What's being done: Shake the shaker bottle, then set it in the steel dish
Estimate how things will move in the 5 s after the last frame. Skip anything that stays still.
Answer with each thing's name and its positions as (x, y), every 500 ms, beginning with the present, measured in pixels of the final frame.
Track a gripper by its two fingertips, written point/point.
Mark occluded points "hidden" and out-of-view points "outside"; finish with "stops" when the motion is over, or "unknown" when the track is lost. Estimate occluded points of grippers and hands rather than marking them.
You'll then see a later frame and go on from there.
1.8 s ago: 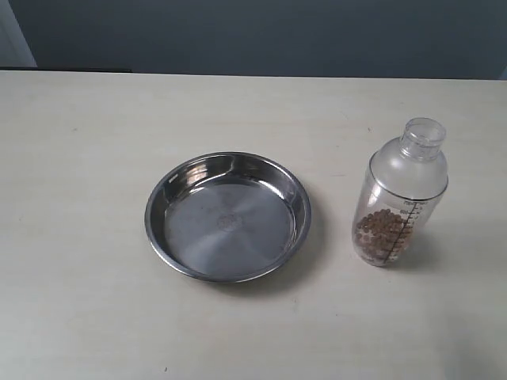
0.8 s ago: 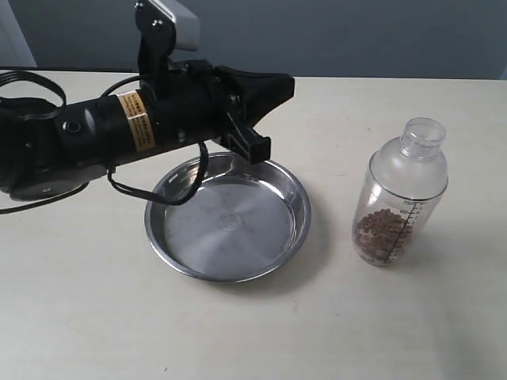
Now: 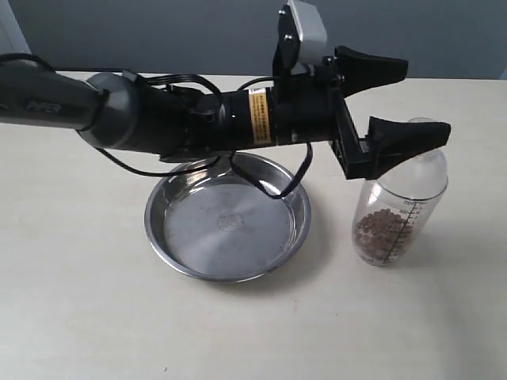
clear plastic shaker bottle: (400, 192) (400, 192) (400, 192) (400, 192) (400, 192) (401, 193) (401, 191) (400, 188) (401, 177) (378, 155) (340, 128)
robot's left gripper: (416, 73)/(454, 137) (418, 133)/(449, 190) (409, 161)/(436, 216) (402, 174)/(428, 229) (393, 190)/(421, 241) (404, 195)/(433, 250) (401, 198)/(432, 253) (400, 199)/(428, 245) (396, 194)/(426, 237) (420, 106)/(462, 154) (323, 130)/(365, 170)

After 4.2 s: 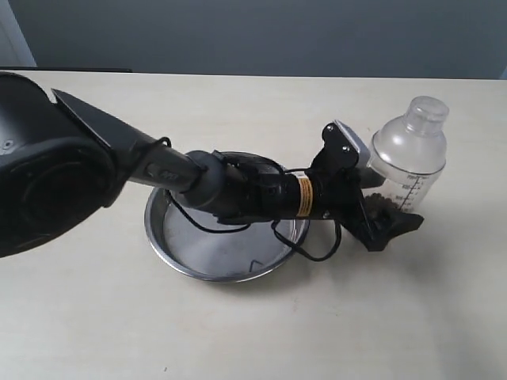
clear plastic shaker bottle: (402, 171) (363, 144) (324, 117) (289, 99) (257, 93) (246, 71) (243, 112) (236, 76) (214, 98) (234, 116) (240, 85)
robot's left gripper: (392, 181)/(426, 223) (403, 84)/(449, 134) (311, 76)/(358, 116) (268, 131)/(313, 165) (252, 108)/(301, 144) (241, 130)/(288, 165) (238, 92)/(291, 125) (227, 105)/(278, 138) (214, 128)/(266, 153) (209, 141)/(259, 168) (208, 150)/(259, 173)

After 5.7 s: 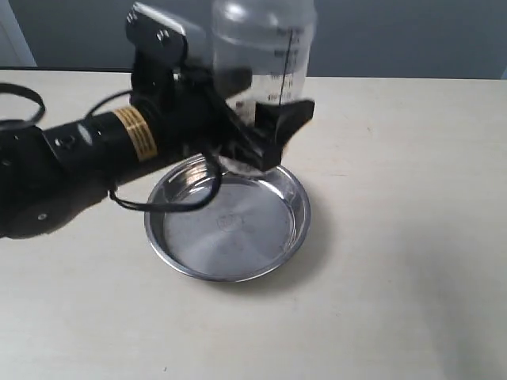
clear plastic shaker bottle: (259, 59) (260, 82) (263, 127) (265, 140) (267, 110) (269, 71) (274, 141) (273, 133) (259, 129) (231, 116) (254, 86)
robot's left gripper: (256, 85)/(311, 116) (249, 140)/(298, 174) (260, 91)/(314, 124) (253, 160)/(299, 197) (252, 139)/(301, 175) (265, 101)/(317, 136) (262, 147)/(309, 185) (267, 113)/(318, 150) (234, 129)/(283, 161) (228, 134)/(278, 163) (261, 116)/(313, 154)

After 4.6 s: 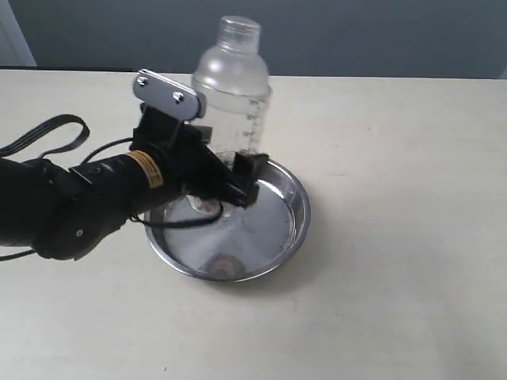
clear plastic shaker bottle: (225, 116) (261, 78) (284, 40) (260, 129) (249, 137) (236, 142) (235, 141) (240, 146) (240, 148) (241, 149) (247, 153)
robot's left gripper: (224, 136)/(275, 164) (258, 88)/(315, 121) (273, 50)/(333, 89) (252, 141)/(301, 174) (244, 128)/(294, 156) (229, 147)/(278, 171) (222, 146)/(269, 166) (233, 158)/(277, 181) (231, 160)/(276, 178) (234, 163)/(278, 182) (240, 165)/(283, 187)

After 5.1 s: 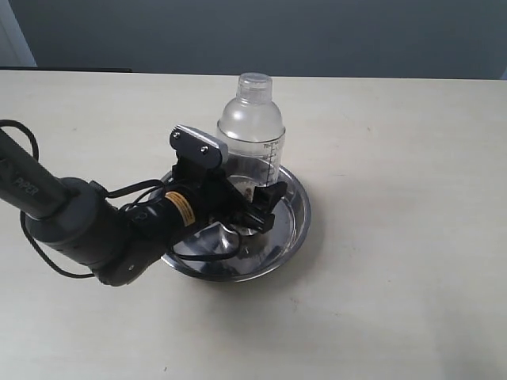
clear plastic shaker bottle: (249, 154) (249, 154) (253, 157) (250, 163) stops
robot's left gripper: (242, 165)/(285, 188) (243, 166)/(286, 189) (246, 167)/(289, 192) (240, 175)/(287, 205) (231, 167)/(279, 199) (238, 140)/(289, 173) (221, 79)/(277, 114) (186, 56)/(186, 57) (81, 54)/(82, 55) outside outside

